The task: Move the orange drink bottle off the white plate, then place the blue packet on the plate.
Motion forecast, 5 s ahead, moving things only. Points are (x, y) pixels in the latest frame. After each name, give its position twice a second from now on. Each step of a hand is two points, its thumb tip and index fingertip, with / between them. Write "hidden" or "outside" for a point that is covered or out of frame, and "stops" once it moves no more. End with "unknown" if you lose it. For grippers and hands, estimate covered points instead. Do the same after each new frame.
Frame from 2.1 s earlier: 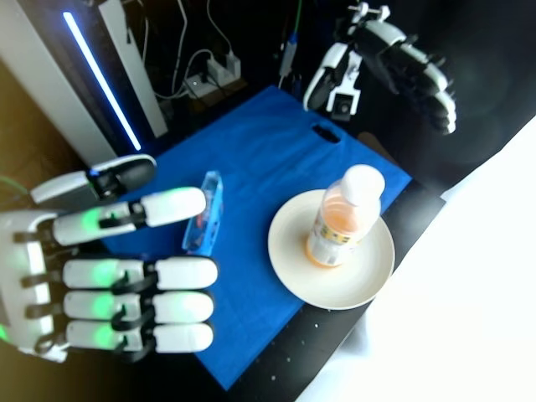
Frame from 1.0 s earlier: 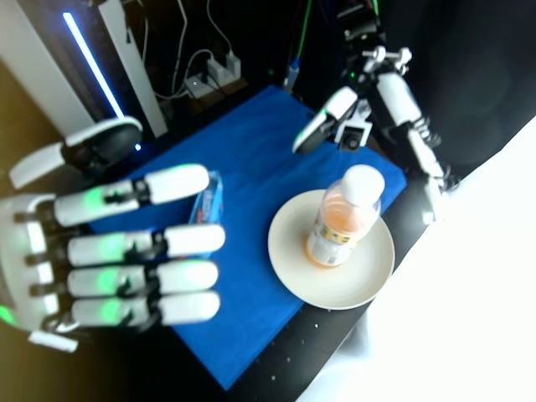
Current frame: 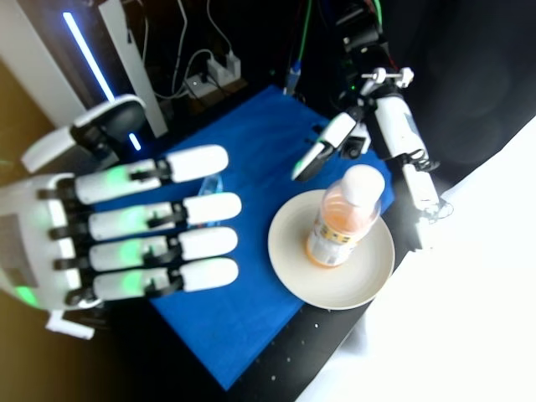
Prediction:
orange drink bottle: (343, 217) (343, 217) (340, 218) (336, 211) (319, 169) (303, 138) (296, 126) (285, 125) (285, 126) (287, 126) (290, 126)
left robot hand: (143, 107)/(227, 157) (141, 102)/(222, 146) (139, 100)/(215, 134) (143, 102)/(212, 128) (147, 104)/(212, 126) (149, 103)/(214, 121) (150, 100)/(216, 114) (151, 100)/(217, 115) (155, 102)/(219, 115) (160, 106)/(222, 114) (165, 109)/(225, 113)
right robot hand: (295, 178)/(425, 246) (300, 191)/(405, 256) (302, 202)/(380, 263) (300, 199)/(356, 252) (283, 158)/(331, 211) (271, 126)/(313, 180) (268, 112)/(303, 164) (261, 109)/(291, 159) (257, 104)/(299, 159) (254, 97)/(311, 159) (250, 90)/(323, 159)

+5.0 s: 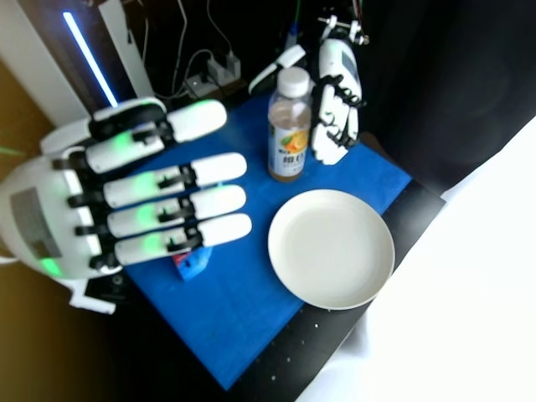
blue packet: (200, 226) (200, 226) (200, 226) (200, 226) (200, 226) (200, 226) (200, 226) (203, 228) (214, 228) (252, 219) (278, 220)
left robot hand: (165, 109)/(225, 113) (173, 124)/(263, 131) (183, 145)/(302, 178) (168, 163)/(275, 196) (174, 183)/(258, 200) (177, 196)/(251, 206) (177, 207)/(246, 214) (184, 214)/(238, 216) (199, 216)/(241, 215) (238, 207)/(286, 203) (265, 208)/(312, 204)
right robot hand: (250, 90)/(323, 159) (262, 75)/(361, 149) (296, 74)/(410, 137) (303, 75)/(422, 130) (305, 74)/(427, 127) (302, 74)/(423, 129) (299, 74)/(419, 133) (304, 77)/(424, 133) (311, 81)/(431, 131) (315, 81)/(431, 131) (313, 76)/(430, 130)

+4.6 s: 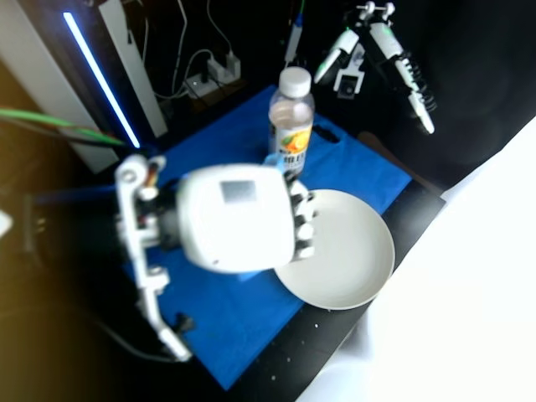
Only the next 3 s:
blue packet: (260, 218) (282, 220) (305, 223) (316, 232) (315, 245) (320, 244) (321, 244)
left robot hand: (246, 205)/(295, 201) (269, 208)/(316, 205) (292, 211)/(337, 209) (302, 222)/(345, 222) (296, 233)/(348, 238) (290, 211)/(386, 224) (277, 191)/(400, 209)
right robot hand: (316, 81)/(431, 131) (312, 75)/(430, 130) (309, 69)/(429, 128) (305, 62)/(428, 126) (302, 57)/(426, 126) (302, 57)/(425, 126) (315, 46)/(440, 114)

